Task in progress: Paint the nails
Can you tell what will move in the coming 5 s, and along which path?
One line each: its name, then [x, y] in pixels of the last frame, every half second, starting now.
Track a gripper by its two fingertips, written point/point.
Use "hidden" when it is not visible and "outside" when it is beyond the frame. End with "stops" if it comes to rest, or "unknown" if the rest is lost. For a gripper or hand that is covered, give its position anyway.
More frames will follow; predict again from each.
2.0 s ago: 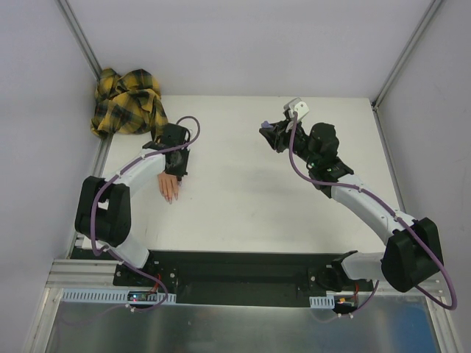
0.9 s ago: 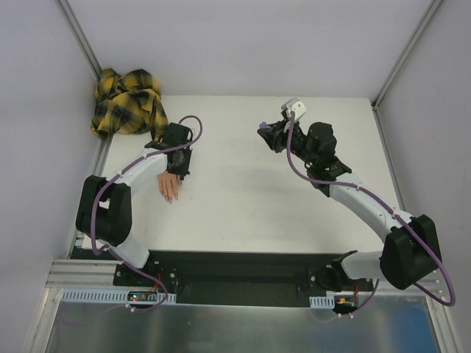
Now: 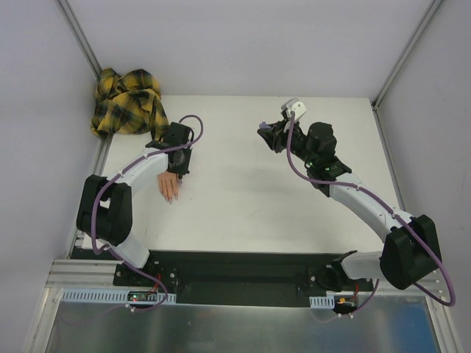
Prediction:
purple nail polish bottle: [265, 126] [264, 126] [264, 126] [263, 126] [262, 125] [262, 126] [262, 126] [262, 126] [261, 125] [261, 126] [268, 141]
black nail polish brush cap: [180, 177] [180, 176] [179, 179] [176, 174] [179, 176] [180, 178] [179, 180] [178, 175] [181, 177] [184, 175] [203, 173]
robot's left gripper: [181, 171]/[183, 172] [181, 171]/[183, 171] [181, 174]/[183, 175] [178, 169]/[179, 169] [180, 171]/[182, 171] [181, 171]/[183, 171] [179, 175]/[180, 175] [178, 170]/[180, 170] [181, 171]/[182, 172] [181, 171]/[183, 172] [200, 165]/[202, 166]

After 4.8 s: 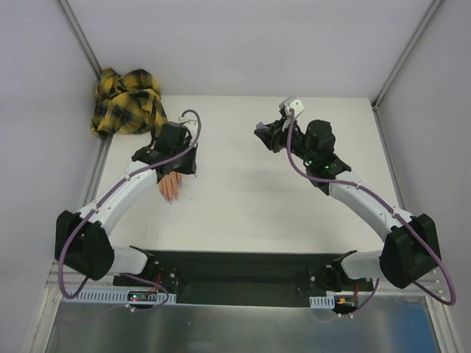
purple nail polish bottle: [261, 126] [281, 170] [269, 194] [252, 208] [249, 207] [248, 207] [247, 206] [246, 206] [243, 205] [237, 201] [225, 185]
black nail polish brush cap: [193, 171] [223, 175] [231, 184] [233, 194] [233, 194] [233, 194] [233, 197] [233, 198] [234, 198] [231, 195] [221, 178]
robot's left gripper: [194, 167]/[196, 167] [224, 172]/[225, 173] [231, 186]/[231, 188] [233, 190]/[233, 192] [233, 190]/[233, 192] [234, 190]/[234, 192] [234, 193]/[234, 194] [234, 194]/[234, 196] [234, 194]/[234, 196] [234, 193]/[234, 194] [225, 175]/[226, 177]
robot's right gripper: [256, 130]/[259, 127] [277, 170]/[280, 166] [258, 215]/[260, 211] [247, 213]/[248, 208] [244, 211]/[245, 206] [243, 212]/[244, 207] [243, 212]/[244, 207] [241, 212]/[242, 207] [238, 211]/[239, 206] [234, 208]/[235, 204] [222, 191]/[223, 186]

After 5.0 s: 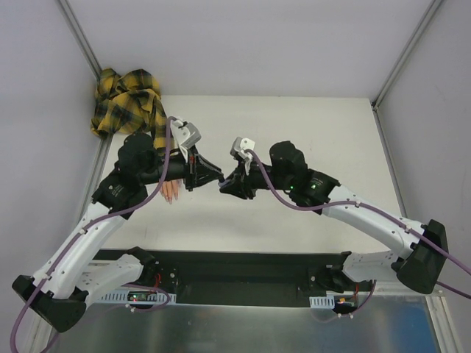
purple nail polish bottle: [224, 183] [223, 170] [228, 167] [227, 165] [227, 164] [228, 156] [229, 157] [226, 172] [228, 179] [232, 155] [233, 155]
black nail polish brush cap: [220, 176] [220, 162] [225, 159] [225, 157] [224, 156] [225, 148] [226, 149] [223, 165] [223, 171] [228, 146] [230, 149]
robot's left gripper: [224, 173]/[225, 175] [224, 158]/[225, 160] [228, 155]/[229, 157] [226, 154]/[230, 159] [199, 145]/[216, 157] [208, 148]/[224, 151] [223, 143]/[232, 146] [228, 160]/[230, 162] [236, 179]/[237, 187] [210, 138]/[229, 149] [219, 137]/[233, 139]
robot's right gripper: [220, 188]/[222, 184] [217, 174]/[219, 169] [221, 169]/[224, 165] [221, 170]/[223, 165] [219, 169]/[221, 164] [221, 158]/[224, 154] [220, 161]/[223, 157] [218, 175]/[220, 170] [224, 197]/[222, 192] [225, 160]/[227, 157] [228, 159]/[232, 155]

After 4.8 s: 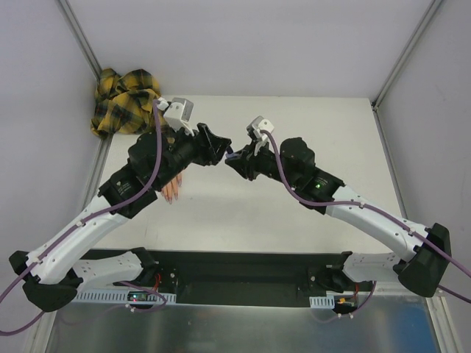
purple nail polish bottle: [233, 155] [235, 156] [237, 157] [242, 181] [240, 183] [238, 168] [241, 161] [239, 173] [240, 181] [239, 178] [240, 169]
black nail polish brush cap: [229, 149] [232, 149] [233, 149] [236, 174] [235, 176] [235, 160] [237, 153] [235, 165] [235, 173] [234, 171] [236, 161]
robot's left gripper: [216, 136]/[230, 139] [224, 141]/[237, 142] [237, 149]/[240, 149] [246, 179]/[246, 182] [241, 165]/[244, 192] [218, 145]/[235, 153] [233, 151]/[244, 156] [242, 166]/[243, 168] [242, 180]/[240, 195] [225, 154]/[235, 168] [237, 155]/[241, 158]
robot's right gripper: [227, 159]/[230, 156] [229, 159]/[232, 155] [231, 160]/[234, 157] [232, 191]/[232, 186] [231, 195]/[230, 190] [232, 170]/[234, 165] [234, 164]/[237, 160] [232, 176]/[234, 171] [234, 202]/[233, 197] [231, 179]/[232, 174] [232, 169]/[235, 165]

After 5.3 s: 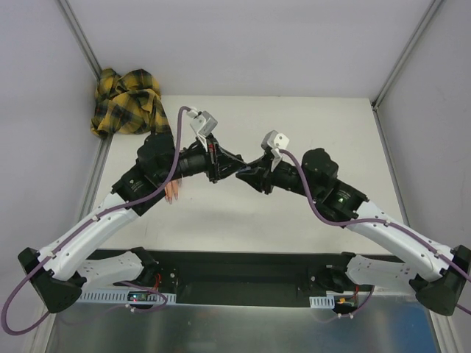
purple nail polish bottle: [243, 169] [246, 192] [241, 169] [241, 171] [242, 182] [243, 192] [240, 187] [240, 174] stops
black nail polish brush cap: [240, 160] [241, 186] [238, 161] [237, 164] [236, 175] [236, 186] [233, 180] [234, 166] [240, 164] [241, 167] [238, 168]
robot's left gripper: [246, 163]/[248, 165] [247, 178]/[246, 192] [222, 149]/[237, 160] [222, 147]/[239, 154] [244, 156]/[246, 157] [241, 187]/[241, 191] [223, 157]/[235, 172] [228, 155]/[242, 163] [243, 159]/[245, 160] [251, 169]/[252, 176] [226, 149]/[241, 162]
robot's right gripper: [236, 173]/[239, 169] [237, 199]/[236, 194] [234, 173]/[236, 169] [236, 166]/[239, 162] [235, 167]/[238, 163] [235, 199]/[234, 194] [234, 192]/[235, 187] [234, 174]/[236, 169] [235, 169]/[238, 165] [238, 183]/[237, 178] [238, 176]/[240, 171]

